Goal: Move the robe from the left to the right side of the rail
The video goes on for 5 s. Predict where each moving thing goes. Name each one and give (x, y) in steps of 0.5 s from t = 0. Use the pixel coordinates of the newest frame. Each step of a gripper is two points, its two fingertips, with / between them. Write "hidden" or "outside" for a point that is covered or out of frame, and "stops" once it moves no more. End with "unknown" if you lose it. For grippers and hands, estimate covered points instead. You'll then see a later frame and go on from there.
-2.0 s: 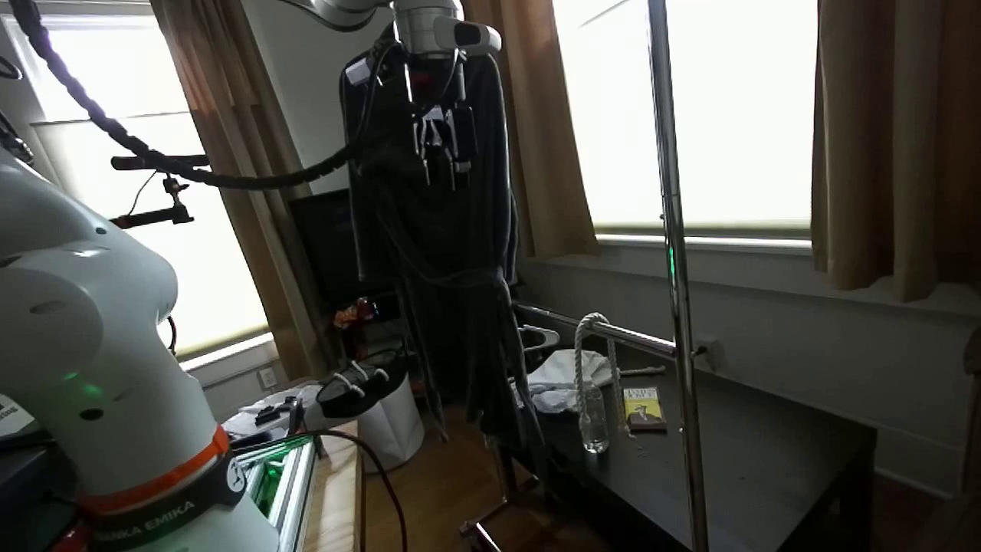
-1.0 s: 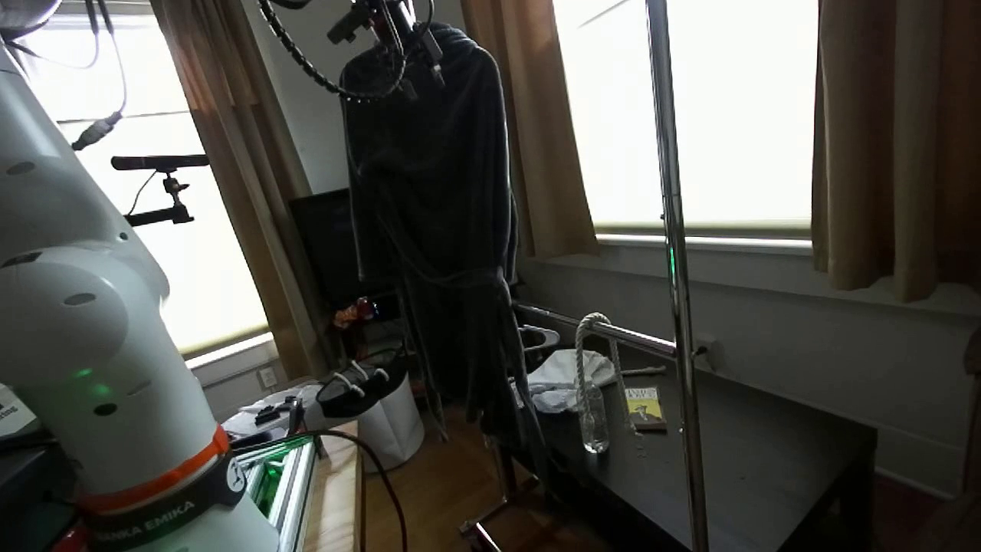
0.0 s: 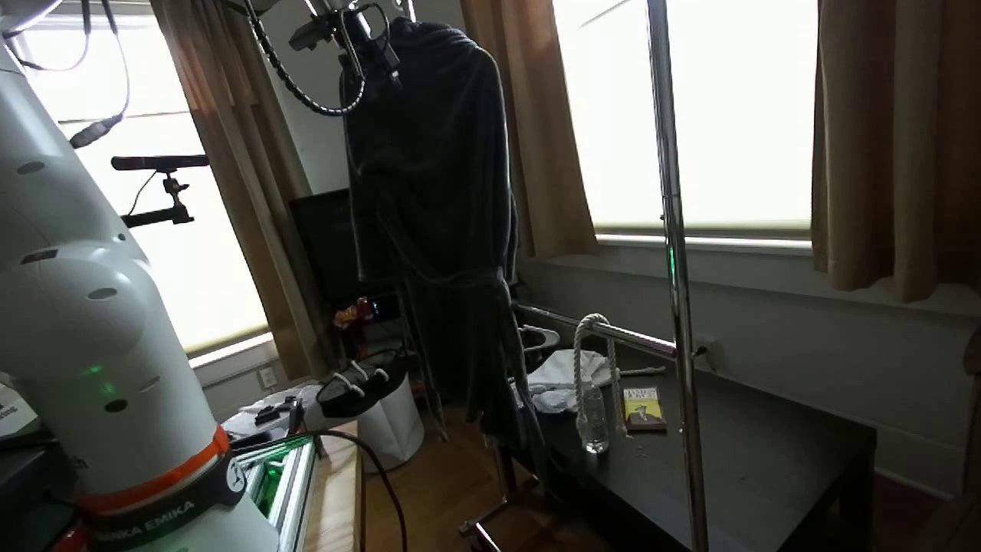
dark grey robe on a hanger: (440, 215) (440, 215) (440, 215) (440, 215) (440, 215) (441, 214) (447, 213) (456, 211) (469, 207) (462, 209) (454, 208)
gripper: (400, 92)/(377, 100) (399, 57)/(377, 67) (420, 23)/(397, 27) (426, 25)/(403, 27) (395, 43)/(372, 39) (396, 49)/(371, 43) (399, 52)/(372, 45) (424, 61)/(402, 55) (429, 50)/(417, 51) (421, 42)/(418, 43) (417, 40)/(416, 40)

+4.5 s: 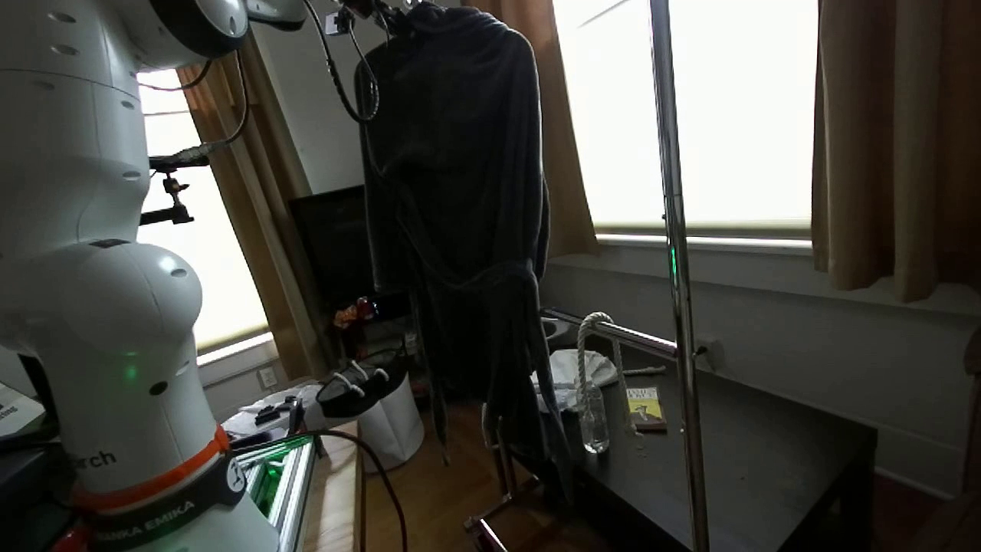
dark grey robe on a hanger: (463, 209) (455, 209) (437, 196) (450, 192) (463, 187) (431, 208) (432, 210) (427, 199) (433, 199) (447, 207) (461, 214)
gripper: (421, 42)/(418, 43) (418, 41)/(417, 41) (404, 7)/(403, 7) outside outside outside outside/(373, 0) outside outside outside outside

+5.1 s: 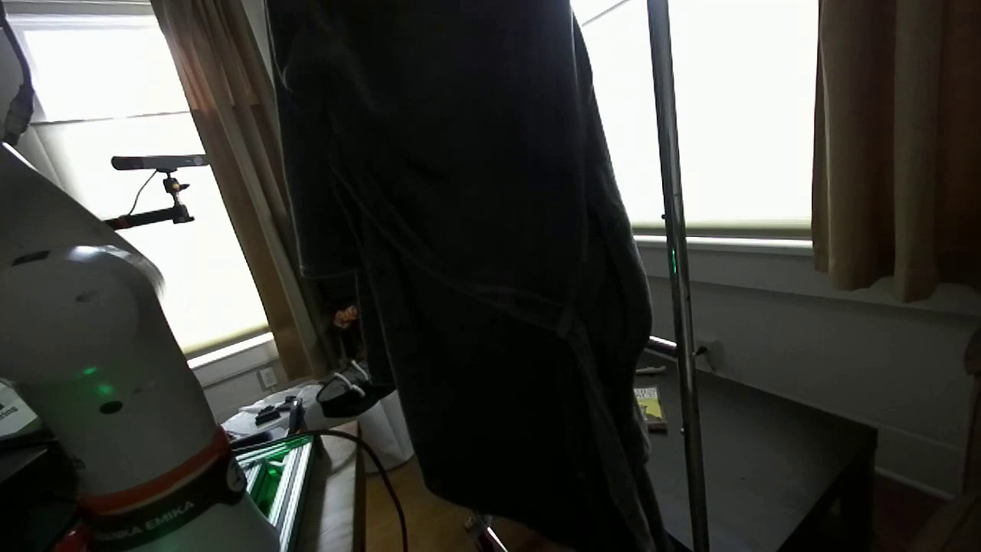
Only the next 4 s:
dark grey robe on a hanger: (463, 215) (449, 201) (491, 213) (529, 236) (529, 244) (530, 253) (537, 255) (554, 249) (570, 242)

